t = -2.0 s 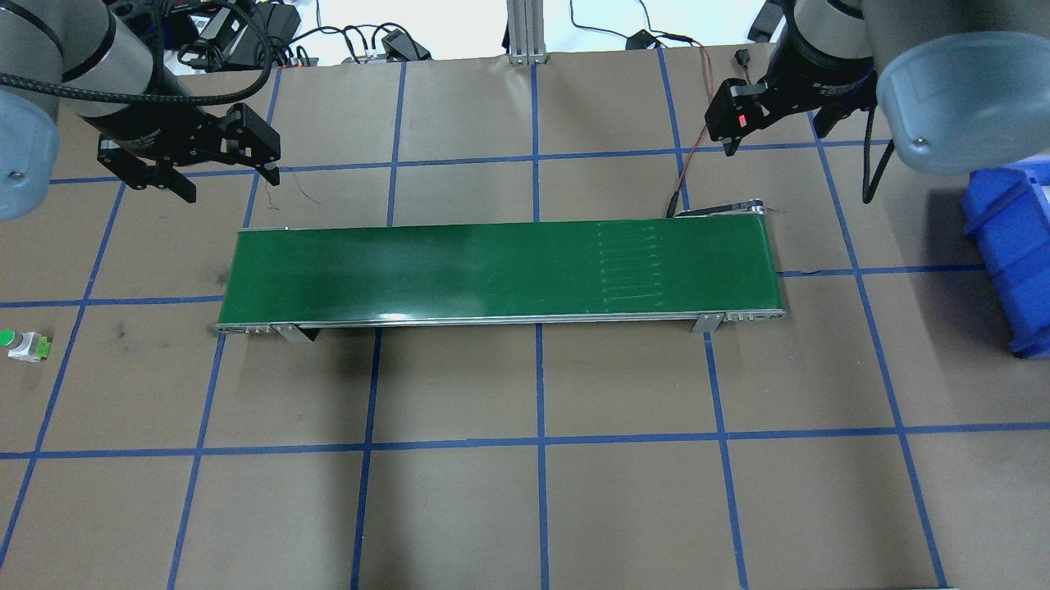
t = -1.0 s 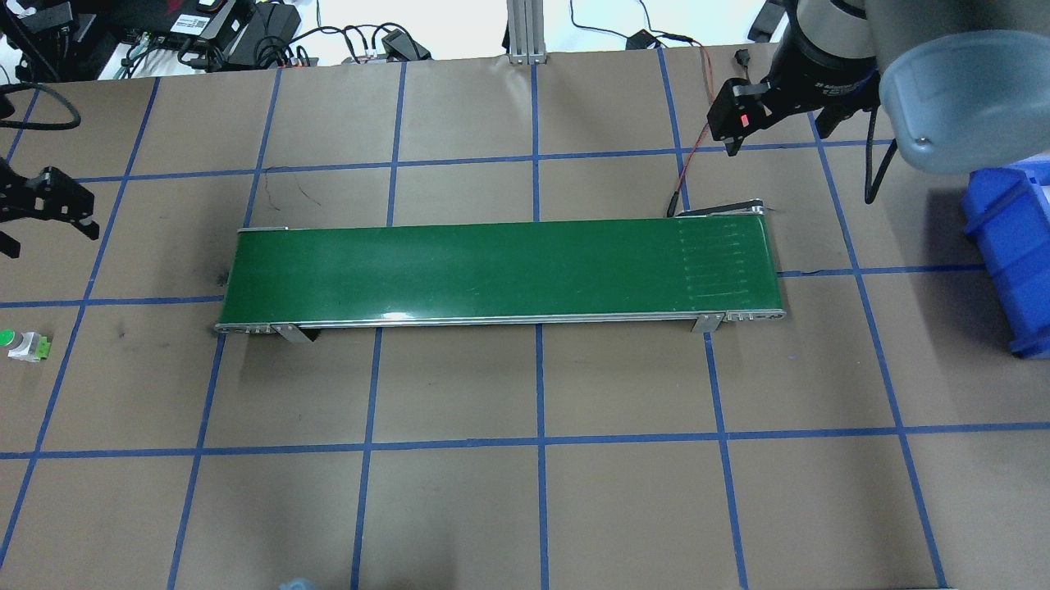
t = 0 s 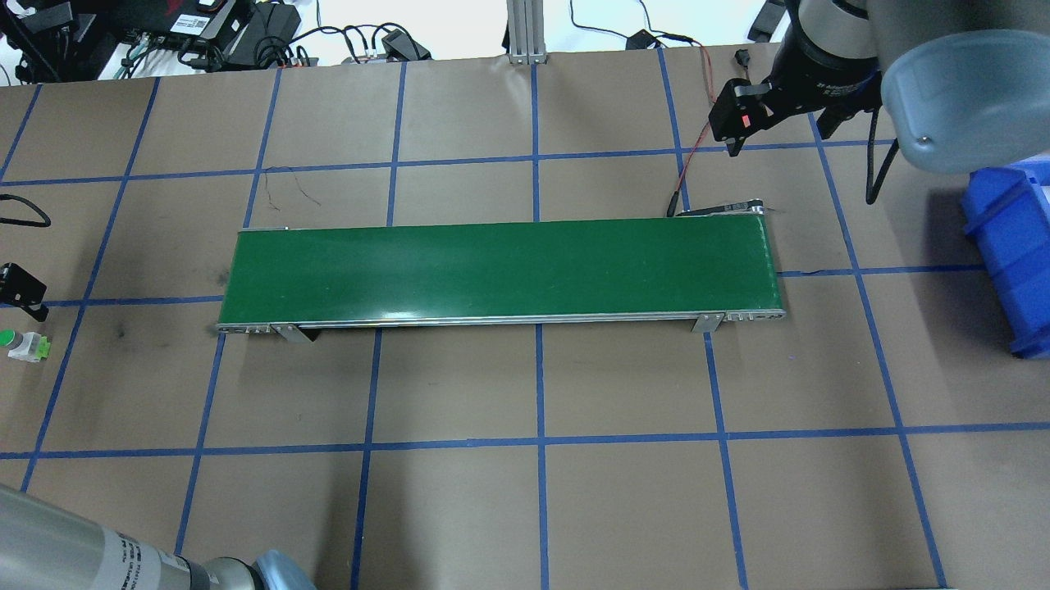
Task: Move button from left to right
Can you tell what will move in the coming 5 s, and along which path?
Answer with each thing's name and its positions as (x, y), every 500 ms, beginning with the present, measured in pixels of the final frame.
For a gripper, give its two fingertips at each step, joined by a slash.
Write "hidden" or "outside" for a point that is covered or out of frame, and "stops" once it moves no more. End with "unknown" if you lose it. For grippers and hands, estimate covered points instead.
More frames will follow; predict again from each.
green and white push button: (25, 346) (25, 346) (25, 346) (25, 346) (25, 346) (23, 346) (15, 338) (4, 309) (88, 242) (182, 218) (217, 232)
robot's left gripper: outside/(40, 315) outside/(39, 332) outside/(45, 338) outside/(48, 340) outside/(46, 341) (27, 345)/(27, 345) (15, 343)/(15, 343) outside (87, 240)/(87, 240) (195, 215)/(195, 215) (226, 231)/(226, 231)

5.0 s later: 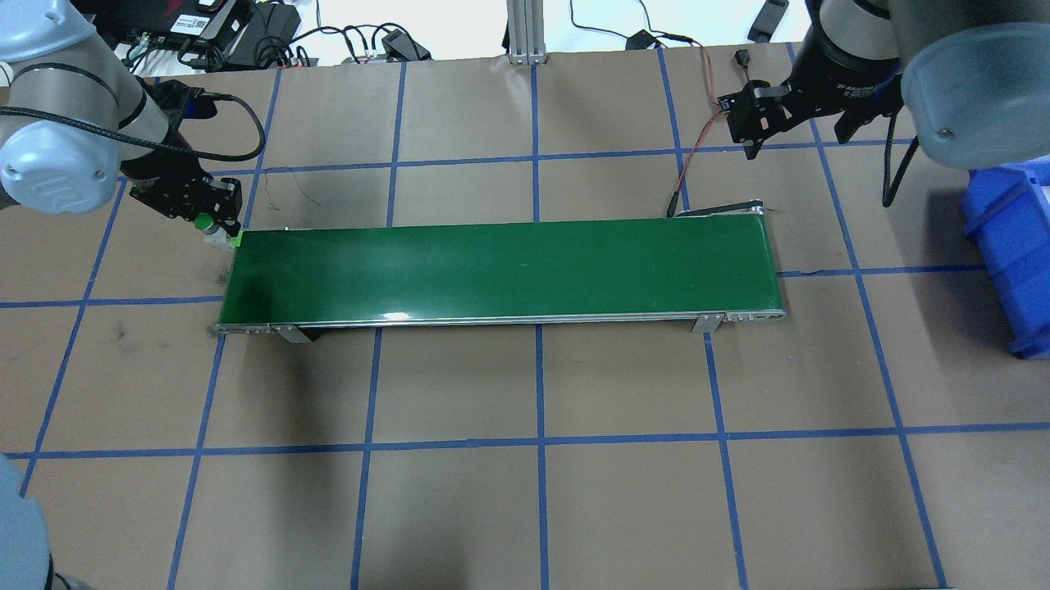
green and white push button: (217, 231) (233, 254) (242, 264) (277, 263) (316, 262) (357, 261) (395, 259) (437, 258) (481, 256) (522, 256) (563, 254)
robot's left gripper: (225, 229)/(225, 229) (241, 252)/(241, 252) (214, 260)/(272, 256) (231, 250)/(294, 242) (260, 240)/(331, 227) (214, 188)/(289, 171) (189, 166)/(265, 150) (181, 161)/(257, 144) (169, 152)/(247, 135) (160, 149)/(238, 130) (142, 152)/(220, 130)
robot's right gripper: (750, 152)/(837, 138) (750, 152)/(837, 138) (750, 152)/(837, 138) (750, 152)/(837, 138) (750, 151)/(836, 136) (726, 141)/(811, 130) (682, 131)/(760, 130) (609, 157)/(677, 159) (547, 182)/(612, 186) (523, 203)/(585, 212) (531, 226)/(592, 235)

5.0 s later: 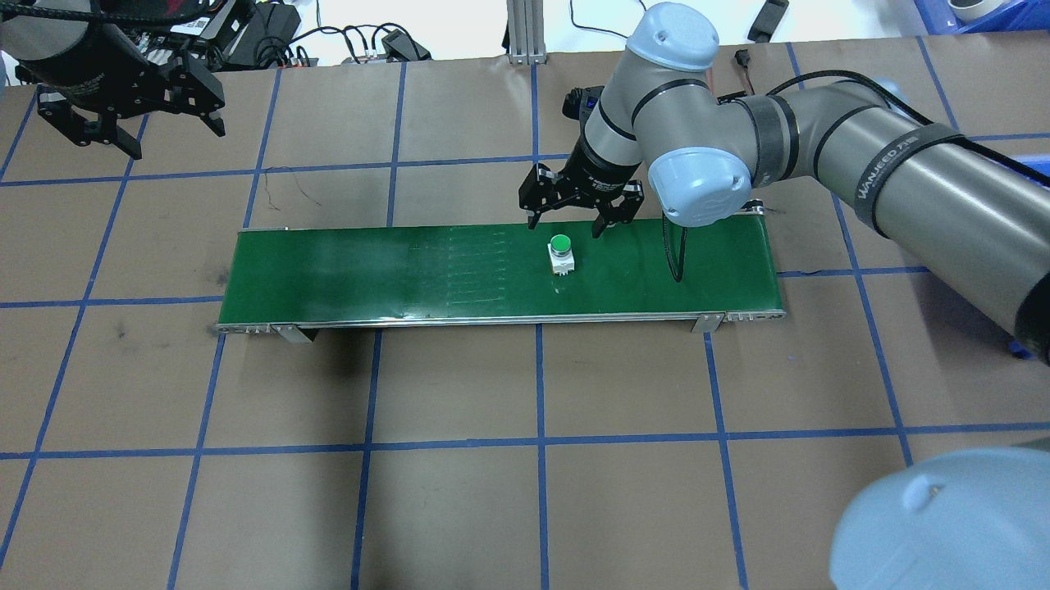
green and white push button: (561, 254) (602, 252) (619, 249) (650, 204) (772, 139) (988, 143) hidden hidden hidden hidden hidden
robot's right gripper: (530, 225)/(590, 234) (590, 267)/(602, 267) (614, 267)/(614, 267) (640, 225)/(640, 225) (754, 156)/(754, 156) (968, 153)/(968, 153) outside outside outside outside outside

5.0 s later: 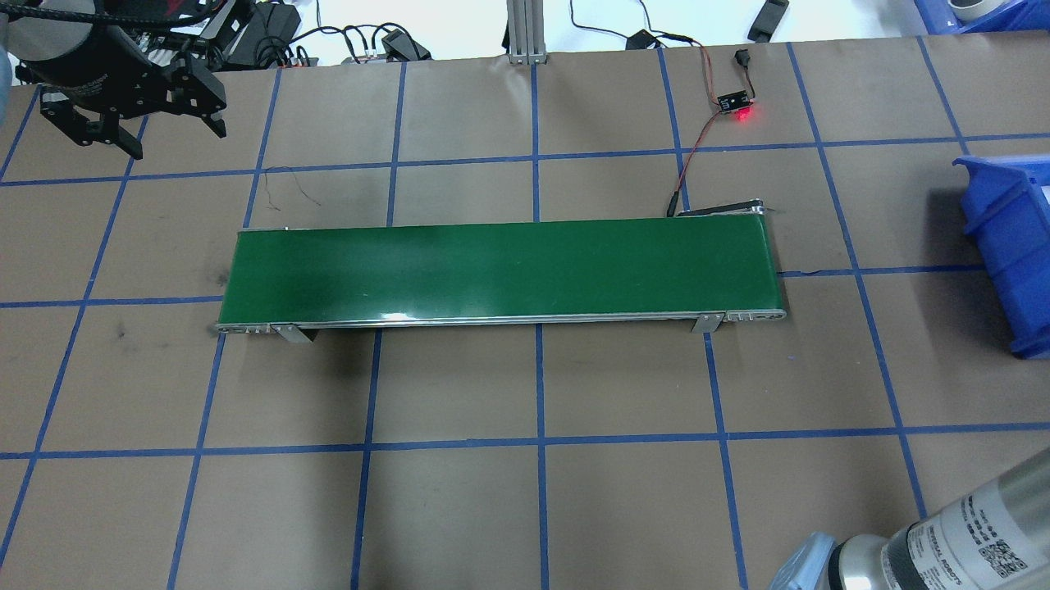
robot's left gripper: (143, 152)/(221, 132) (144, 152)/(222, 131) (144, 152)/(222, 131) (144, 151)/(222, 131) (143, 151)/(221, 131) (148, 151)/(226, 130) (200, 151)/(277, 135) stops
robot's right gripper: outside outside outside outside outside (852, 92)/(945, 85) (709, 112)/(801, 104) (692, 124)/(782, 114) stops

